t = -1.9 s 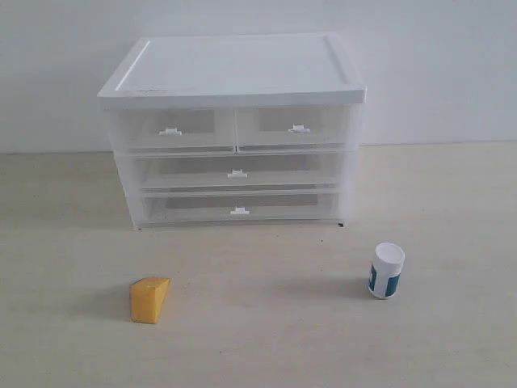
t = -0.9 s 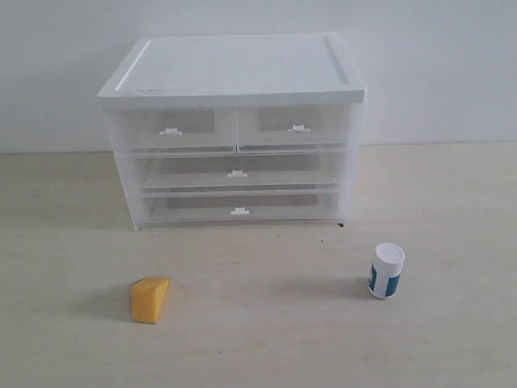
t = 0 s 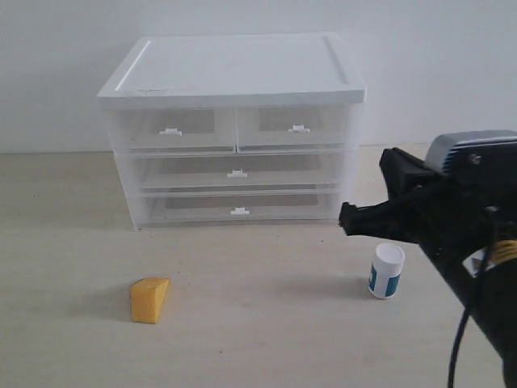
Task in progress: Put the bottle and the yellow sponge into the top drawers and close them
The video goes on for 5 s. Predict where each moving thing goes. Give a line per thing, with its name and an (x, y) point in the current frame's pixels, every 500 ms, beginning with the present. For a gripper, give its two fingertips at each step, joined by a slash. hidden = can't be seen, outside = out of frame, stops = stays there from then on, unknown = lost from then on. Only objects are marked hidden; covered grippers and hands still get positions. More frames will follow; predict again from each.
small clear plastic drawer: (292, 127) (292, 127) (292, 127) (292, 127) (292, 127) (293, 128) (296, 131) (302, 150) (301, 167) stops
robot's right gripper: (392, 155)/(392, 155) (317, 176)/(323, 175) (285, 142)/(325, 143) (277, 138)/(316, 139) (289, 129)/(326, 132) (294, 128)/(315, 129) (290, 137)/(311, 137) (302, 170)/(325, 169) (294, 204)/(320, 203) (277, 237)/(346, 224) (275, 298)/(309, 278)

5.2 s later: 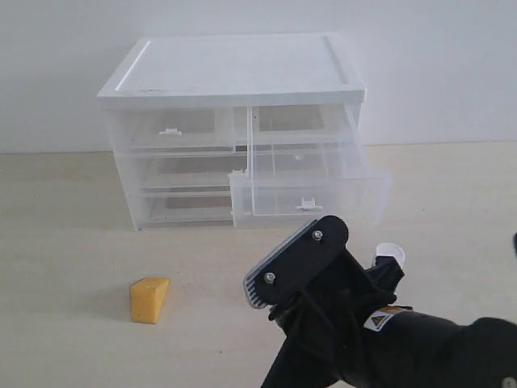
white bottle with teal label: (386, 271) (386, 271) (386, 271) (386, 271) (386, 271) (386, 271) (386, 271) (386, 271) (383, 270) (376, 278) (348, 287)
robot's right gripper: (278, 309)/(280, 308) (273, 367)/(273, 366) (426, 321)/(426, 321) (449, 264)/(449, 264) (437, 279)/(438, 279) (417, 274)/(435, 267) (372, 288)/(430, 267) (352, 275)/(406, 257) (357, 264)/(391, 252) (358, 280)/(383, 269) (322, 290)/(347, 270)

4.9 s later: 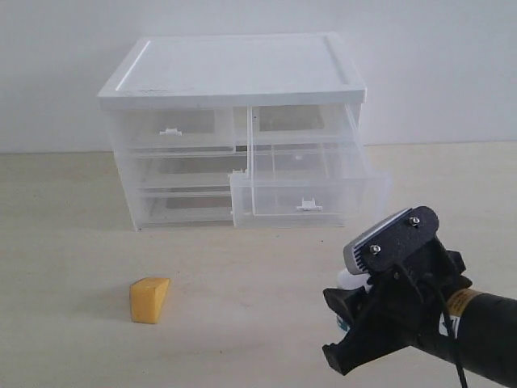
white bottle with teal label: (353, 301) (326, 230) (317, 108) (298, 130) (292, 180) (291, 180) (291, 180) (302, 179) (336, 180) (333, 181) (329, 182)
robot's right gripper: (333, 296)/(357, 277) (303, 225)/(331, 206) (303, 81)/(334, 87) (290, 107)/(314, 123) (283, 95)/(325, 119) (289, 99)/(334, 90) (306, 133)/(306, 133) (263, 157)/(263, 157) (299, 126)/(299, 126) (325, 98)/(325, 98) (355, 153)/(355, 153)

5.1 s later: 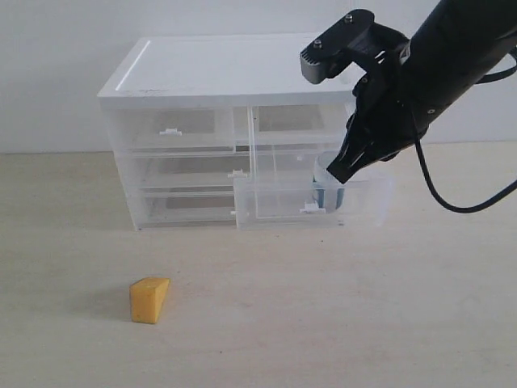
white bottle with teal label: (329, 182) (304, 179) (286, 193) (286, 193) (286, 193) (276, 174) (273, 161) (281, 154) (280, 154) (281, 137) (282, 124)
small clear plastic drawer: (306, 169) (306, 169) (306, 169) (306, 169) (306, 169) (299, 157) (297, 148) (302, 145) (302, 145) (299, 135) (293, 128)
robot's right gripper: (354, 158)/(354, 157) (310, 155)/(310, 155) (296, 134)/(296, 134) (319, 192)/(319, 192) (310, 259)/(332, 235) (283, 218)/(308, 197) (269, 162)/(295, 142) (273, 157)/(299, 136) (296, 171)/(297, 171) (294, 127)/(294, 127) (291, 126)/(292, 126)

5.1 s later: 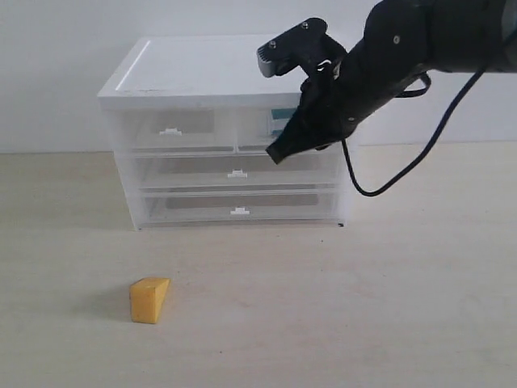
robot's right gripper: (302, 138)/(302, 138) (487, 123)/(487, 123) outside outside outside outside outside outside stops

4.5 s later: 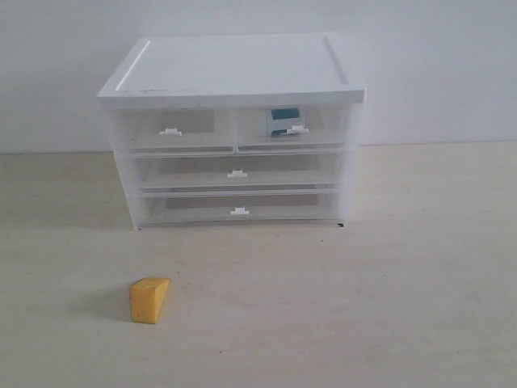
robot's left gripper: outside outside outside outside (47, 132)/(51, 132) (94, 152)/(98, 152) (147, 153)/(161, 155) (139, 138)/(183, 144) (147, 141)/(189, 145) (150, 133)/(183, 133) (163, 139)/(186, 140)

